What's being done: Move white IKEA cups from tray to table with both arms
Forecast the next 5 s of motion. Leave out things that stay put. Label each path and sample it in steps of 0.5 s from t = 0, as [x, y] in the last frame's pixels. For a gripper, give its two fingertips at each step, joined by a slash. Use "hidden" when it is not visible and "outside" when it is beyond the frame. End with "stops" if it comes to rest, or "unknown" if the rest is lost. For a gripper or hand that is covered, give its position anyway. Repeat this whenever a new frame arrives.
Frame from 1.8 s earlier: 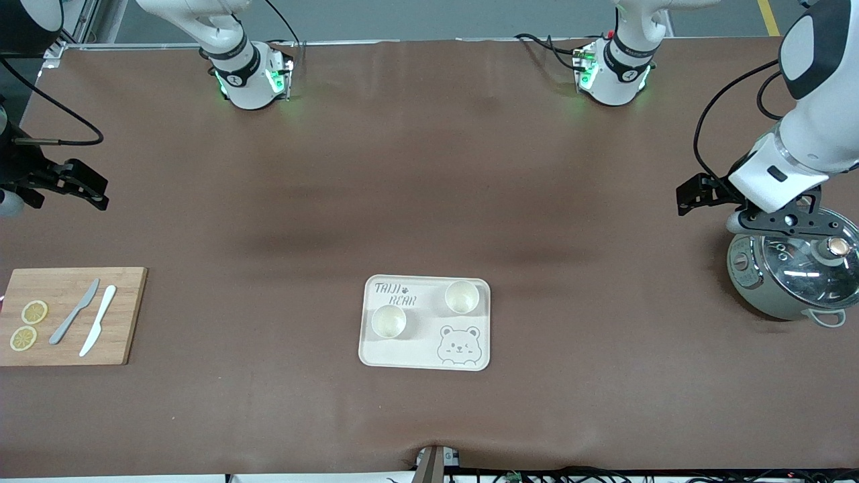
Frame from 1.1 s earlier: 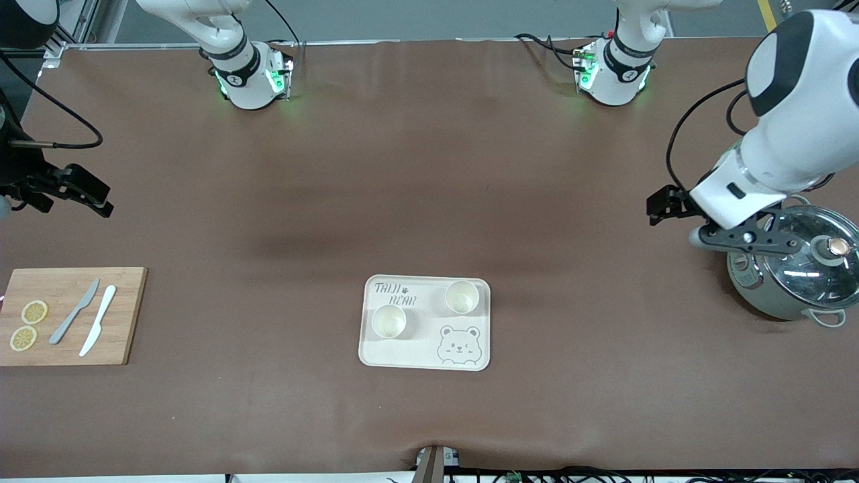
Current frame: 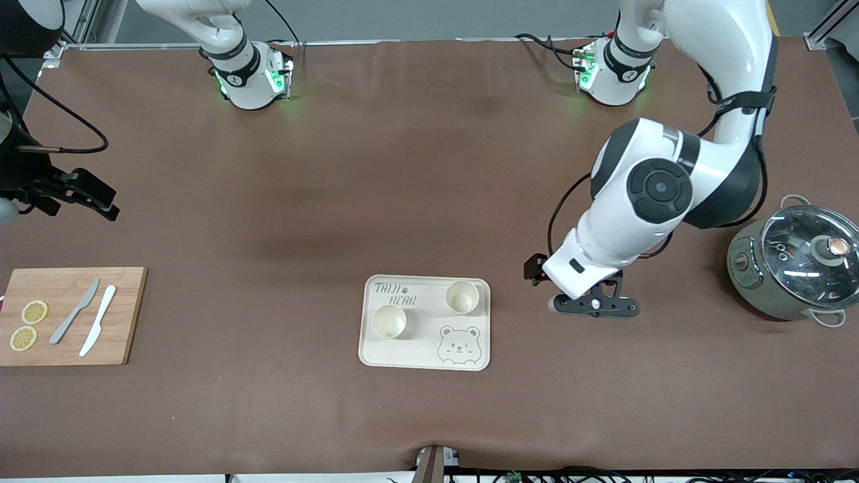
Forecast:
white cup: [463, 297] [463, 297] [463, 297] [463, 297] [463, 297] [463, 297] hidden [460, 298] [460, 300] [488, 292] [533, 278]
robot's left gripper: [535, 281]/[581, 285] [499, 288]/[542, 293] [480, 297]/[520, 301] [468, 297]/[507, 300] [461, 300]/[499, 303] [459, 301]/[496, 305] [457, 302]/[491, 304] [468, 304]/[475, 304] [471, 306]/[472, 306] [488, 312]/[490, 312] [565, 293]/[566, 293]

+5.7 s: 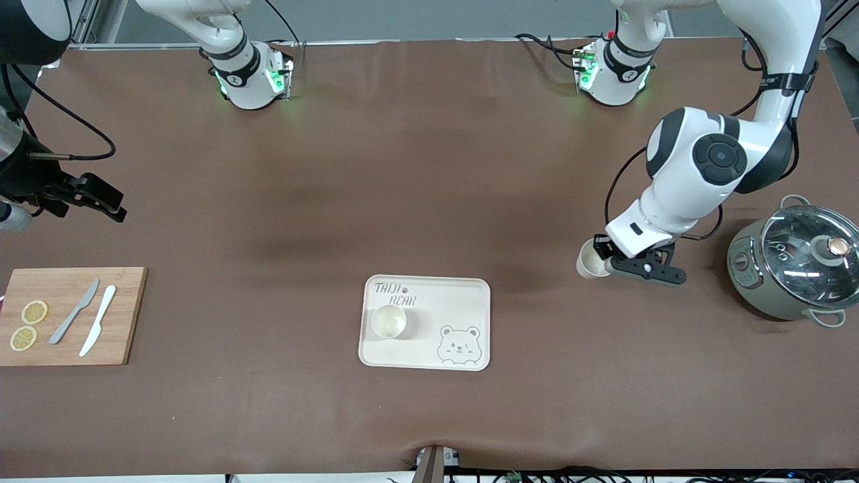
white cup: [595, 259] [612, 252] [628, 247] [623, 241] [619, 239] [616, 239] [616, 242] [618, 244] [620, 247] stops
robot's left gripper: [609, 267]/[610, 267] [625, 261]/[626, 261] [640, 256]/[641, 257] [634, 250]/[635, 251] [628, 247]/[630, 248] [626, 248]/[627, 249] [626, 250]/[627, 250] [625, 253]/[626, 254] [623, 257]/[624, 257] [634, 259]/[635, 260] [633, 259]/[636, 260]
robot's right gripper: [68, 213]/[122, 217] [69, 213]/[122, 217] [69, 213]/[123, 217] [72, 215]/[125, 219] [72, 215]/[125, 220] [73, 216]/[126, 220] [87, 220]/[140, 225] [206, 244]/[251, 256] [271, 271]/[312, 286] [298, 283]/[335, 302] [317, 292]/[350, 314]

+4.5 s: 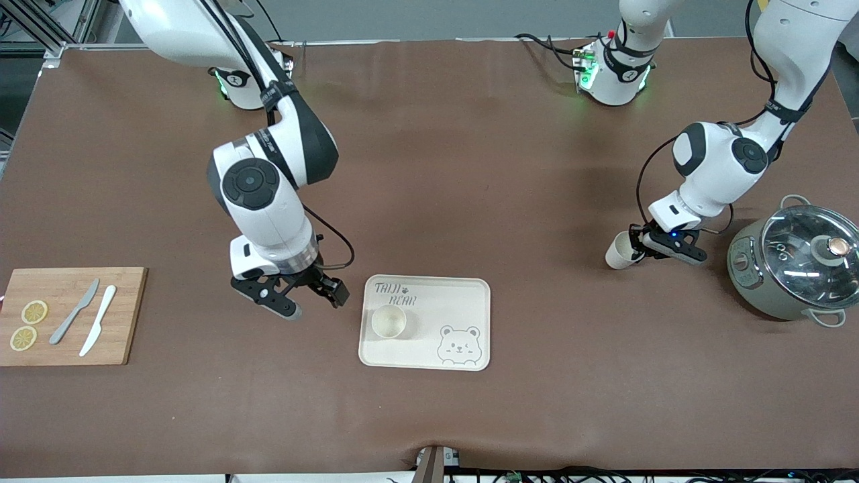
robot's left gripper: [634, 259]/[635, 260] [632, 259]/[637, 261] [625, 254]/[646, 264] [634, 259]/[656, 268] [638, 257]/[662, 266] [637, 250]/[664, 259] [647, 248]/[687, 259] [658, 247]/[705, 257] [678, 247]/[729, 255] [684, 247]/[736, 255] [687, 248]/[741, 254]
robot's right gripper: [300, 284]/[337, 303] [318, 293]/[351, 315] [333, 291]/[364, 313] [352, 292]/[382, 313] [355, 295]/[384, 316] [356, 298]/[385, 319] [355, 299]/[384, 319] [363, 307]/[380, 318] [372, 311]/[377, 314] stops

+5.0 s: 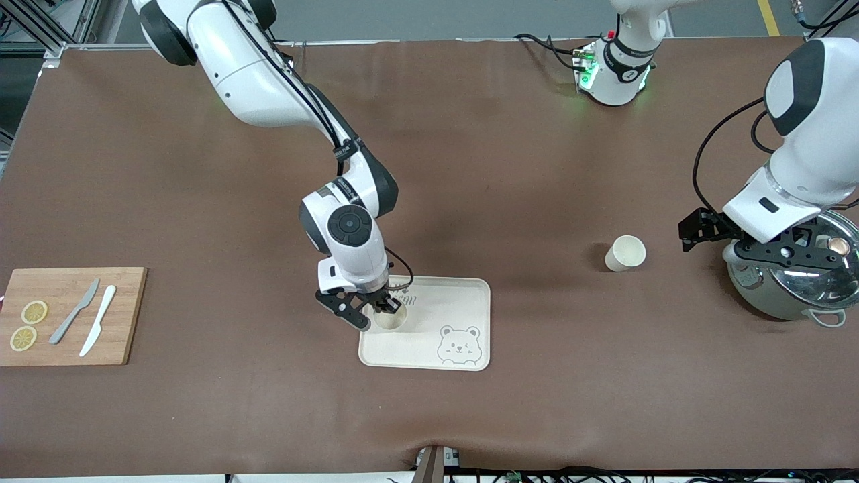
white cup: [389, 313] [374, 299] [320, 271] [257, 244] [217, 234] [233, 250] [230, 270] [239, 279] stops
robot's left gripper: [686, 248]/[740, 254] [685, 248]/[739, 254] [681, 247]/[735, 254] [696, 229]/[752, 235] [712, 211]/[770, 216] [724, 201]/[783, 207] [723, 193]/[781, 199] [715, 182]/[771, 189] [711, 184]/[767, 193] stops
robot's right gripper: [378, 308]/[379, 309] [361, 290]/[362, 291] [304, 265]/[306, 265] [240, 241]/[241, 241] [197, 233]/[199, 233] [217, 249]/[218, 249] [213, 269]/[214, 269] [223, 278]/[224, 278] [222, 280]/[225, 280] [207, 278]/[235, 281] [185, 267]/[222, 272]

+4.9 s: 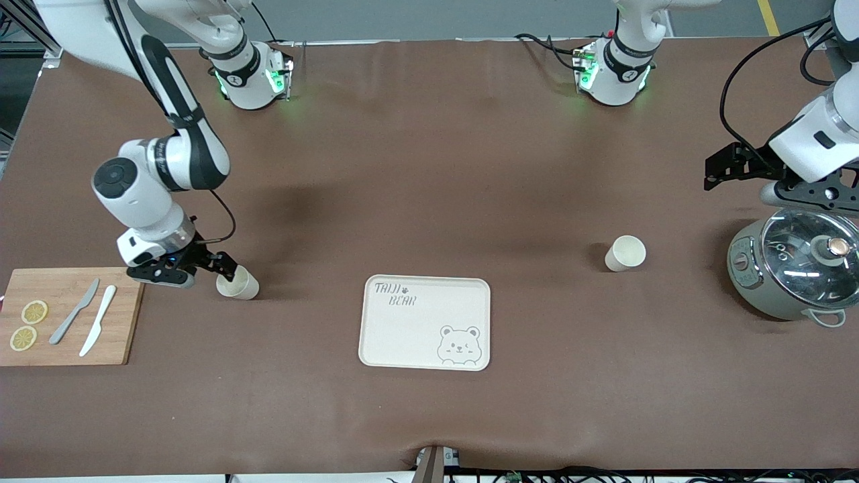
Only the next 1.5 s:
robot's right gripper: [193, 273]/[229, 278] [143, 220]/[185, 227] [64, 184]/[117, 188] [24, 180]/[80, 185]

